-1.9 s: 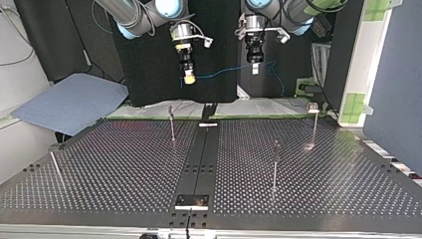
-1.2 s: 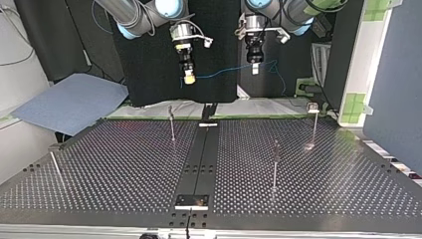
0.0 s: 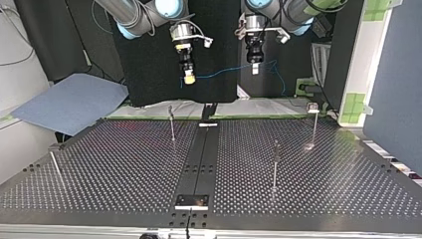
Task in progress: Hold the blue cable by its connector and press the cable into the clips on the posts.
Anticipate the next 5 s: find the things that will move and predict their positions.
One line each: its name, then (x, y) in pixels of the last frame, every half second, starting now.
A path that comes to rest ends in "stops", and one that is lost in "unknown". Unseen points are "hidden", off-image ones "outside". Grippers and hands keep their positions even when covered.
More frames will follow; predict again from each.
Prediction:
blue cable: (247, 73) (247, 73) (247, 73) (247, 72) (247, 70) (248, 69) (248, 68) (248, 68) (248, 71) (250, 80) (255, 90)
robot's left gripper: (255, 73) (255, 73) (255, 73) (255, 73) (258, 67) (258, 67) (258, 67) (257, 65) (259, 64) (262, 79) (267, 94)
robot's right gripper: (190, 78) (190, 78) (190, 78) (190, 78) (190, 78) (191, 78) (192, 71) (190, 73) (193, 86) (194, 95) (200, 104)

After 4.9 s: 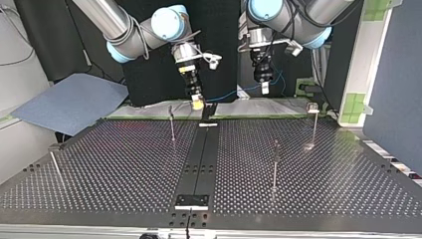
blue cable: (254, 88) (260, 97) (267, 105) (273, 113) (270, 118) (269, 124) (269, 132) (269, 136) (267, 138) (266, 140) (266, 142)
robot's left gripper: (265, 92) (278, 99) (292, 113) (299, 122) (294, 126) (295, 132) (295, 141) (297, 146) (300, 154) (296, 160) (299, 166)
robot's right gripper: (199, 102) (207, 106) (215, 115) (225, 123) (223, 132) (221, 138) (221, 148) (220, 151) (216, 153) (215, 157) (214, 160)

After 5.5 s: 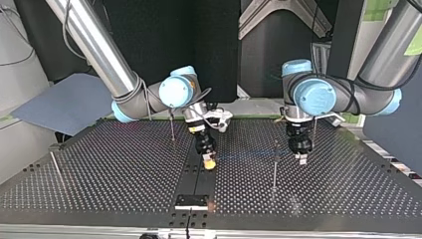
robot's left gripper: (302, 160) (301, 151) (296, 146) (291, 134) (288, 132) (287, 137) (282, 136) (280, 136) (269, 137) (257, 137) (258, 139)

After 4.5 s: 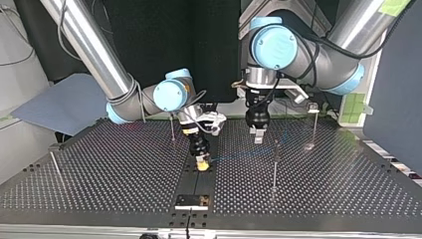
blue cable: (265, 142) (265, 142) (265, 142) (265, 142) (265, 142) (264, 142) (264, 141) (260, 137) (255, 132) (251, 127) (248, 122)
robot's left gripper: (257, 137) (258, 139) (259, 149) (260, 161) (260, 161) (259, 160) (257, 161) (242, 151) (233, 141) (221, 129) (205, 118)
robot's right gripper: (205, 161) (204, 162) (204, 162) (204, 162) (204, 162) (204, 162) (203, 161) (192, 146) (182, 138) (173, 138) (172, 126)

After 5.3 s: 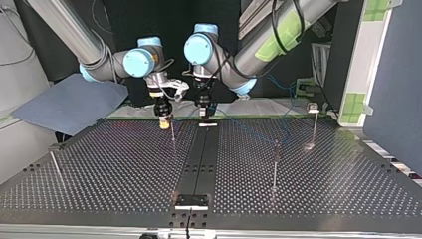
blue cable: (247, 121) (245, 118) (244, 117) (242, 116) (239, 116) (237, 116) (236, 117) (235, 118) (233, 119) stops
robot's left gripper: (202, 114) (200, 113) (198, 106) (196, 103) (196, 104) (198, 104) (193, 108) (185, 108) (183, 109) (177, 112) (178, 113)
robot's right gripper: (167, 121) (165, 108) (164, 88) (155, 91) (150, 93) (144, 97) (145, 100) (142, 102) (137, 106) (135, 110) (135, 111)

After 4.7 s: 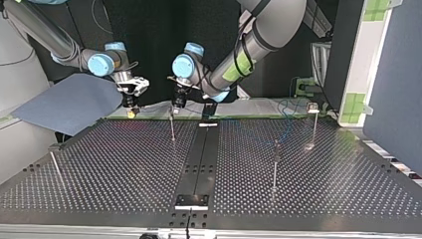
robot's left gripper: (176, 112) (179, 114) (177, 110) (179, 111) (182, 105) (178, 101) (176, 107) (178, 109) (183, 107) (176, 104) (178, 108)

